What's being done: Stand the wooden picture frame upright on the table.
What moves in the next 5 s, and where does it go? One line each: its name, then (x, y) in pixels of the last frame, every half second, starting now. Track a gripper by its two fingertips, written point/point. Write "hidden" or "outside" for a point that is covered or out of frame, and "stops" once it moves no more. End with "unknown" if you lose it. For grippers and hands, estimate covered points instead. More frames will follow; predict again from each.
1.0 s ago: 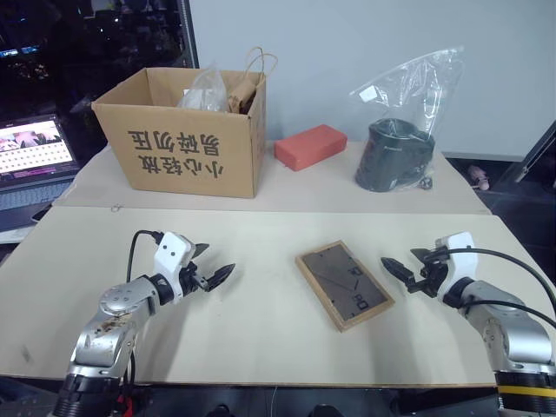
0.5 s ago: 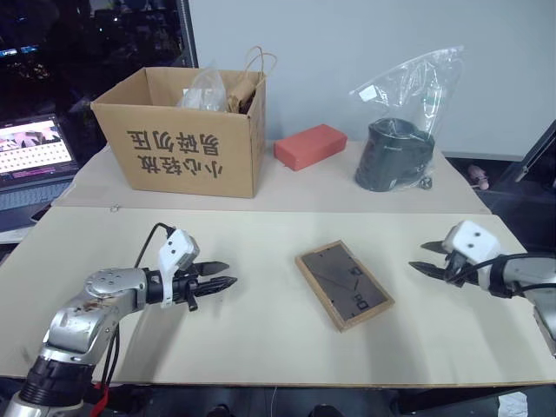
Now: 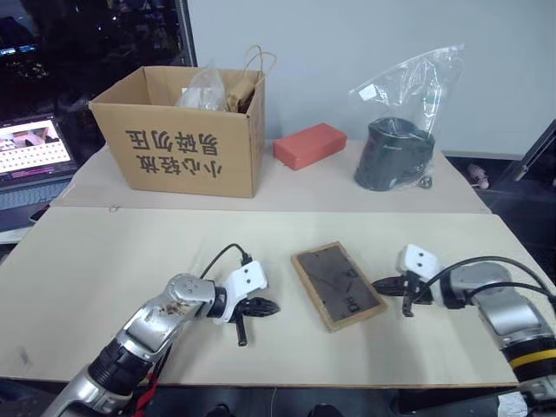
wooden picture frame: (337, 284) (293, 288) (293, 288) (293, 288) (291, 283) (295, 272) (289, 242) (301, 236) (303, 236) (302, 234) (295, 221)
left gripper: (277, 307)/(280, 309) (224, 300)/(227, 302) (231, 273)/(233, 270) (265, 312)/(270, 309) (277, 302)/(283, 298) (275, 288)/(280, 283) (268, 262)/(273, 258) (281, 259)/(286, 255) (283, 260)/(288, 255) (281, 257)/(286, 253) (265, 245)/(270, 241)
right gripper: (374, 282)/(372, 285) (326, 296)/(324, 299) (346, 283)/(344, 286) (326, 290)/(324, 293) (321, 292)/(320, 295) (323, 289)/(321, 292) (339, 221)/(336, 234) (300, 225)/(289, 249) (308, 215)/(295, 239) (304, 226)/(295, 262) (355, 217)/(343, 248)

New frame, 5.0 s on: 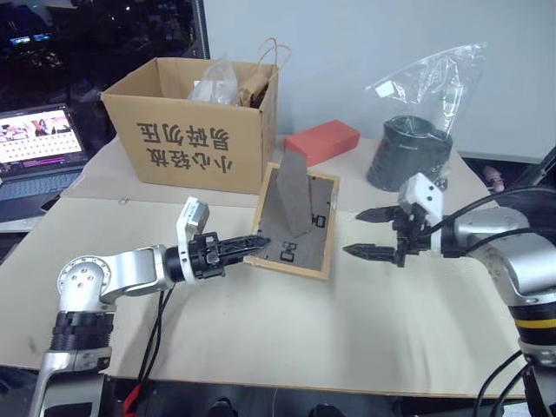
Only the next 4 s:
wooden picture frame: (295, 221) (291, 225) (290, 230) (291, 234) (314, 187) (324, 178) (319, 193) (315, 209) (311, 221)
left gripper: (265, 245)/(270, 241) (263, 248)/(268, 244) (263, 253)/(268, 248) (265, 257)/(270, 254) (202, 266)/(223, 280) (205, 234)/(228, 259) (205, 241)/(229, 265) (206, 248)/(229, 271) (208, 255)/(233, 275)
right gripper: (355, 217)/(343, 248) (347, 213)/(340, 222) (324, 221)/(327, 201) (313, 216)/(312, 210) (334, 188)/(336, 181) (324, 205)/(321, 208) (339, 225)/(335, 227) (353, 244)/(350, 246) (392, 250)/(367, 262)

